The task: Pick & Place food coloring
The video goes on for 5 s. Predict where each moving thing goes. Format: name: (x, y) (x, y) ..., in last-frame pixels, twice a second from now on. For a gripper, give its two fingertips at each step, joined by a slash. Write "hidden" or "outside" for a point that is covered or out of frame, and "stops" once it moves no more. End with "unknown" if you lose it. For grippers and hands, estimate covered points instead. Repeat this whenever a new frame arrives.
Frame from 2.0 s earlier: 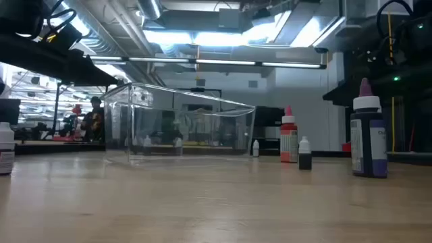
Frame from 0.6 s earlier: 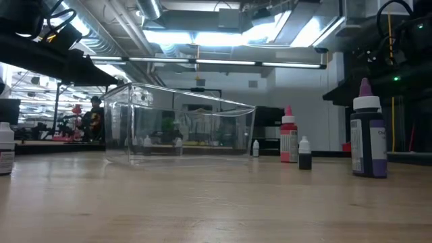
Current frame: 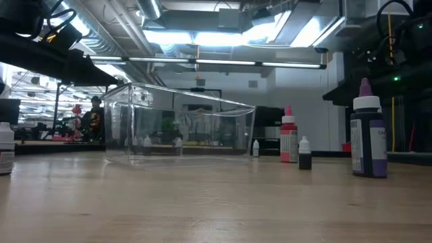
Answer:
robot's left gripper: (111, 83)/(117, 83) (111, 83)/(117, 83) (111, 83)/(117, 83) (110, 79)/(120, 73) (114, 63)/(122, 53) (128, 32)/(139, 22) (153, 33)/(171, 25) (174, 65)/(195, 61) (179, 105)/(197, 105) (177, 127)/(193, 129) (176, 140)/(190, 143)

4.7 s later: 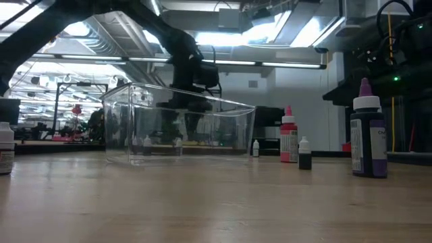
small dropper bottle with purple label: (179, 147) (179, 147) (179, 147) (179, 147) (178, 147) (177, 136) (170, 99) (163, 68) (157, 57) (154, 82) (152, 108)
robot's left gripper: (174, 134)/(189, 137) (175, 141)/(190, 144) (176, 141)/(187, 143) (177, 144)/(186, 147) (179, 145)/(182, 146) (179, 135)/(181, 135) (172, 97)/(175, 97) (161, 61)/(164, 59) (158, 57)/(160, 56) (157, 82)/(158, 81) (154, 109)/(153, 109)

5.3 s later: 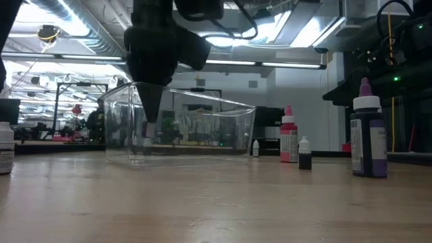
small dropper bottle with purple label: (149, 124) (147, 140) (147, 144) stops
robot's left gripper: (154, 123)/(153, 123) (152, 140)/(152, 141) (152, 140)/(152, 141) (152, 140)/(151, 141) (161, 127)/(161, 126) (171, 82)/(179, 78) (152, 84)/(167, 83) (136, 109)/(151, 111) (126, 134)/(142, 137) (124, 143)/(139, 147) (126, 144)/(134, 146)

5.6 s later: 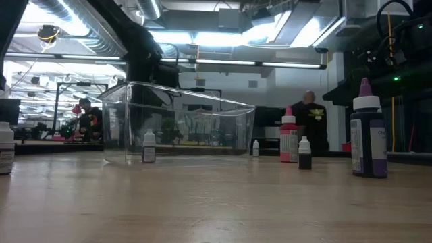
small dark dropper bottle: (135, 144) (142, 90) (149, 62) (157, 70) (162, 90) (152, 118) (144, 136) (142, 142) stops
robot's left gripper: (130, 138)/(133, 139) (139, 87)/(142, 87) (152, 56)/(155, 53) (160, 72)/(162, 70) (165, 90)/(167, 88) (155, 117)/(157, 116) (147, 130)/(149, 130) (146, 142)/(148, 143) (143, 143)/(148, 144) (153, 131)/(161, 130) (164, 97)/(173, 92)

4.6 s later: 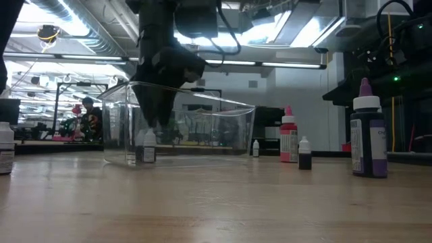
robot's left gripper: (154, 127)/(164, 126) (166, 90)/(174, 84) (151, 86)/(164, 84) (152, 108)/(158, 108) (156, 123)/(153, 123) (146, 131)/(151, 134) (144, 132)/(158, 134) (141, 139)/(160, 141) (138, 144)/(160, 145) (141, 144)/(157, 145) (144, 145)/(149, 145)

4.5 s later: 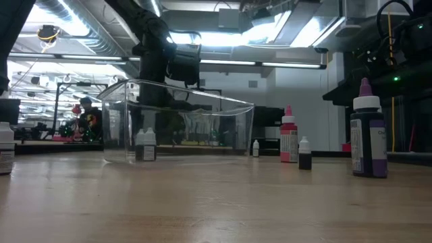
small red dropper bottle: hidden hidden (145, 122) (150, 114) (159, 103) (168, 91) (168, 100) (163, 122) (159, 141) (158, 144) (158, 145)
robot's left gripper: (141, 144)/(157, 145) (144, 145)/(149, 145) (147, 131)/(151, 131) (144, 90)/(148, 90) (170, 63)/(173, 61) (173, 75)/(175, 73) (183, 100)/(184, 99) (167, 125)/(167, 125) (160, 140)/(159, 141) (160, 142)/(159, 143) (172, 126)/(172, 126)

